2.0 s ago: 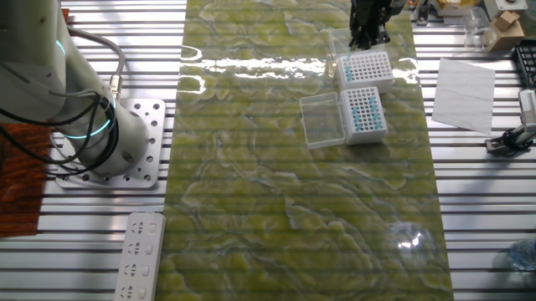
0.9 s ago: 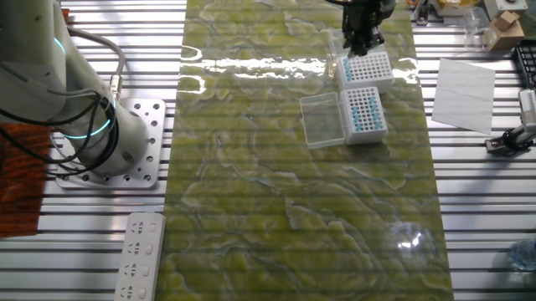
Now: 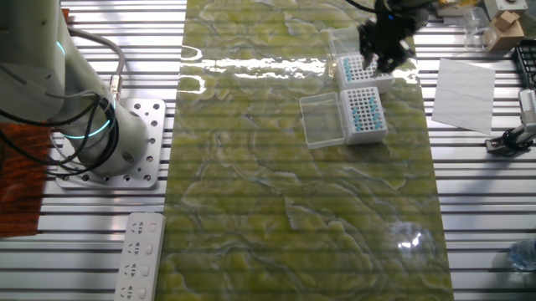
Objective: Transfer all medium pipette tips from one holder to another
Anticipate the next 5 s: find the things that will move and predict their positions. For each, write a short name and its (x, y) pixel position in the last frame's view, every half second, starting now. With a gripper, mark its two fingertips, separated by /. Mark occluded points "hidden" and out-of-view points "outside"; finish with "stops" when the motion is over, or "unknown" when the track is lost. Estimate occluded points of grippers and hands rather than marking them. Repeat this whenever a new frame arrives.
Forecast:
blue pipette tip: (370, 100) (370, 100) (370, 100) (369, 100) (367, 100) (371, 97) (379, 85) (375, 72) (368, 59) (361, 50) (361, 49)
gripper: (368, 71)/(374, 76) (373, 90)/(380, 95) (370, 96)/(377, 100) (368, 96)/(375, 101) (364, 97)/(371, 102) (371, 95)/(374, 97) (381, 84)/(383, 85) (384, 65)/(386, 67) (377, 49)/(379, 51) (363, 44)/(364, 46) (363, 42)/(364, 44)

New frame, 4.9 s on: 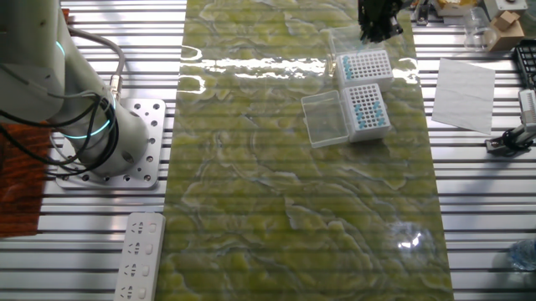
gripper: (363, 42)/(365, 44) (363, 43)/(364, 45) (363, 42)/(364, 44) (363, 43)/(364, 45) (364, 44)/(365, 46) (363, 44)/(365, 46) (354, 52)/(364, 65) (353, 75)/(366, 85) (364, 90)/(378, 100) (368, 93)/(383, 103) (368, 97)/(383, 106)

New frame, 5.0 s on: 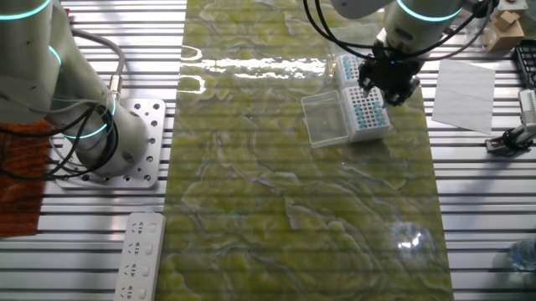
blue pipette tip: (376, 105) (375, 106) (375, 107) (375, 105) (380, 92) (385, 79) (380, 65) (370, 60) (366, 57) stops
gripper: (368, 97)/(383, 106) (371, 102)/(379, 106) (371, 104)/(378, 108) (374, 106)/(376, 108) (378, 98)/(381, 99) (384, 86)/(386, 87) (383, 66)/(385, 68) (374, 52)/(376, 53) (370, 51)/(372, 53) stops

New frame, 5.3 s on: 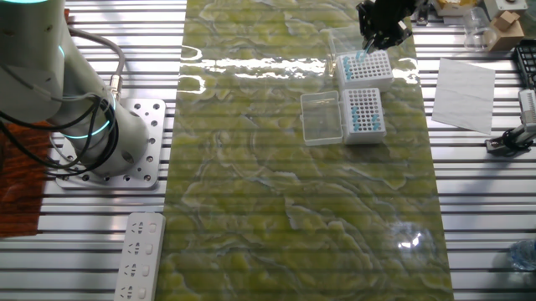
gripper: (366, 51)/(368, 52) (366, 50)/(368, 52) (363, 53)/(365, 55) (361, 54)/(371, 61) (360, 81)/(370, 87) (351, 98)/(359, 102) (349, 104)/(357, 107) (349, 105)/(358, 108) stops

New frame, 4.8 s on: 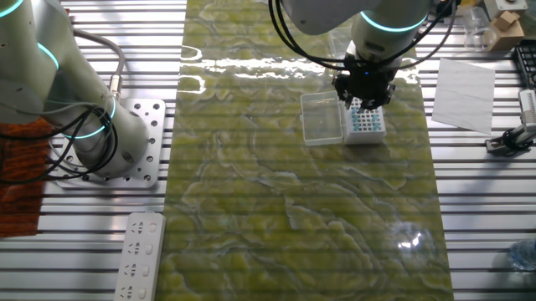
blue pipette tip: (354, 110) (359, 99) (364, 88) (368, 78) (368, 72) (368, 66) (368, 63) stops
gripper: (351, 108)/(359, 111) (353, 107)/(357, 109) (361, 93)/(363, 94) (372, 71)/(374, 73) (372, 59)/(374, 60) stops

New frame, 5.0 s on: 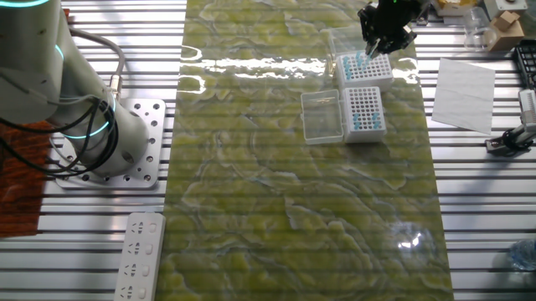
blue pipette tip: (374, 115) (374, 115) (374, 115) (374, 115) (374, 115) (374, 115) (374, 115) (376, 111) (381, 101) (385, 91) (386, 71)
gripper: (369, 56)/(371, 57) (367, 59)/(370, 61) (363, 65)/(378, 74) (367, 92)/(382, 100) (371, 103)/(387, 111) (369, 111)/(385, 117) (368, 114)/(381, 119) (375, 111)/(378, 112) (383, 96)/(386, 97) (387, 84)/(390, 85) (386, 63)/(388, 65)

